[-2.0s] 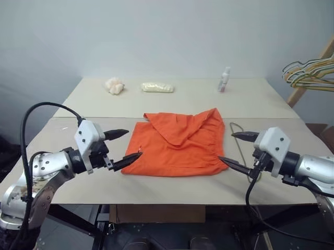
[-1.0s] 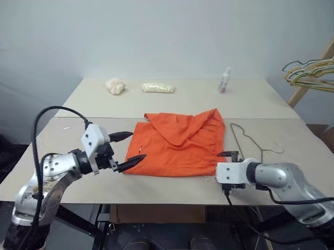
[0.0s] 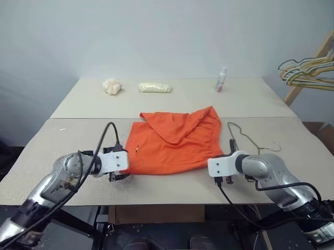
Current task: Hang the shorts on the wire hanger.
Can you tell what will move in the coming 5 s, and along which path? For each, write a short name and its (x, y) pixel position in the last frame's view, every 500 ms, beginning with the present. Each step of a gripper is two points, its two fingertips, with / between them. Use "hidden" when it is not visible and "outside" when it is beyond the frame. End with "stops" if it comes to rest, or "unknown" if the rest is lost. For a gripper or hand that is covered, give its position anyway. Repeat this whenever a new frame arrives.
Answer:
orange shorts: (174, 142) (170, 140) (167, 115) (170, 41) (162, 105) (154, 145) (157, 156) (158, 162) (160, 165) (161, 169) (158, 170)
olive green wire hanger: (250, 150) (241, 146) (240, 146) (236, 144) (225, 139) (225, 140) (229, 141) (232, 142) (235, 144) (237, 145) (222, 137)
left gripper: (127, 157)/(130, 174) (129, 165)/(129, 168) (133, 110)/(133, 113) (116, 2)/(117, 4) (130, 111)/(130, 114) (120, 181)/(120, 184) (125, 200)/(126, 203) (132, 190)/(134, 199) (144, 160)/(147, 179) (156, 130)/(160, 158) (157, 118)/(163, 143)
right gripper: (213, 158)/(214, 161) (212, 157)/(212, 160) (209, 99)/(208, 102) (229, 6)/(228, 9) (207, 104)/(207, 107) (201, 148)/(202, 151) (208, 168)/(209, 171) (217, 172)/(218, 175) (230, 168)/(230, 170) (243, 163)/(242, 165) (237, 149)/(237, 151)

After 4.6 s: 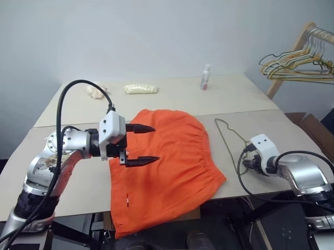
orange shorts: (161, 169) (157, 170) (154, 171) (148, 175) (146, 175) (146, 175) (146, 175) (151, 173) (154, 171) (156, 170) (158, 170)
olive green wire hanger: (238, 145) (218, 135) (197, 126) (191, 133) (189, 130) (188, 124) (189, 123) (191, 124) (192, 127) (202, 131) (230, 148)
left gripper: (156, 130)/(160, 158) (158, 115)/(164, 140) (160, 99)/(168, 122) (166, 124)/(169, 144) (164, 128)/(166, 147) (162, 142)/(163, 150) (161, 140)/(162, 143) (161, 139)/(161, 142) (160, 139)/(161, 142) (156, 125)/(157, 138) (153, 124)/(155, 147)
right gripper: (243, 162)/(243, 164) (236, 146)/(235, 148) (228, 129)/(228, 132) (222, 128)/(222, 130) (220, 127)/(220, 130) (220, 122)/(219, 125) (219, 121)/(218, 137) (222, 124)/(220, 146) (220, 134)/(219, 144) (227, 150)/(226, 153) (242, 179)/(242, 182)

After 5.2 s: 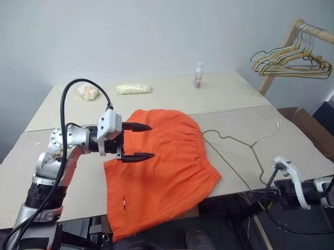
orange shorts: (158, 170) (162, 169) (163, 169) (161, 171) (157, 172) (153, 172) (155, 165) (147, 171) (141, 175) (137, 177) (136, 179)
olive green wire hanger: (244, 158) (246, 163) (245, 167) (235, 164) (222, 161) (212, 154) (205, 128) (182, 126) (176, 128) (173, 132) (171, 135)
left gripper: (152, 129)/(156, 155) (151, 134)/(154, 161) (150, 136)/(153, 163) (149, 136)/(152, 164) (148, 136)/(151, 164) (148, 135)/(150, 163) (146, 127)/(148, 155) (139, 91)/(140, 121) (143, 120)/(143, 134) (146, 136)/(146, 139) (146, 136)/(146, 139)
right gripper: (248, 193)/(248, 196) (248, 197)/(248, 199) (249, 203)/(249, 206) (240, 200)/(240, 203) (229, 195)/(229, 197) (222, 187)/(223, 190) (215, 161)/(216, 164) (207, 147)/(207, 149) (206, 148)/(205, 150) (205, 150)/(205, 152) (235, 140)/(227, 148)

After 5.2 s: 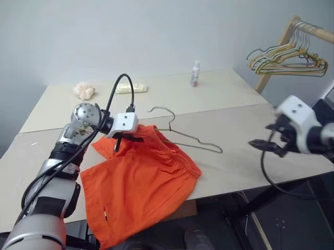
orange shorts: (136, 180) (135, 180) (135, 179) (147, 177) (160, 176) (168, 175) (166, 176) stops
olive green wire hanger: (170, 135) (169, 129) (169, 127) (167, 133) (165, 140) (168, 143) (169, 142) (170, 141) (174, 139) (177, 140) (180, 142)
left gripper: (144, 139)/(144, 141) (143, 137)/(143, 140) (142, 135)/(142, 138) (139, 140)/(139, 143) (136, 145)/(136, 148) (139, 147)/(139, 150) (140, 145)/(140, 147) (141, 142)/(140, 145) (141, 140)/(141, 142) (133, 137)/(133, 140) (125, 134)/(124, 137)
right gripper: (265, 127)/(248, 143) (207, 167)/(194, 178) (186, 174)/(186, 176) (197, 163)/(196, 165) (207, 152)/(207, 154) (209, 142)/(206, 150) (192, 140)/(190, 146) (175, 138)/(174, 141) (168, 136)/(167, 138) (171, 137)/(170, 139) (174, 139)/(174, 141)

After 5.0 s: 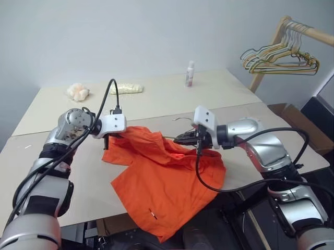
orange shorts: (164, 176) (164, 173) (171, 171) (182, 167) (181, 164) (181, 161) (179, 162) (178, 162) (178, 163) (187, 160) (232, 146)
olive green wire hanger: (180, 142) (185, 147) (188, 136) (189, 130) (187, 130) (184, 130) (183, 135) (183, 135) (183, 134) (198, 128) (257, 117)
left gripper: (125, 134)/(124, 137) (114, 124)/(114, 127) (129, 127)/(123, 144) (164, 119)/(159, 139) (162, 125)/(159, 136) (159, 132)/(159, 134) (156, 134)/(155, 136) (154, 133)/(154, 136) (155, 133)/(155, 136) (157, 126)/(158, 130) (165, 99)/(173, 109)
right gripper: (174, 139)/(174, 141) (181, 145)/(180, 147) (184, 135)/(183, 137) (186, 129)/(186, 131) (188, 124)/(188, 130) (190, 120)/(189, 130) (211, 121)/(206, 138) (219, 140)/(212, 159) (213, 148)/(210, 156) (221, 149)/(220, 152) (260, 140)/(260, 143)

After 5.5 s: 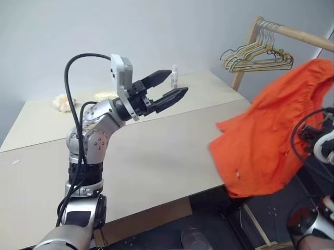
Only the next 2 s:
orange shorts: (277, 133) (291, 145) (299, 153) (302, 159) (302, 162)

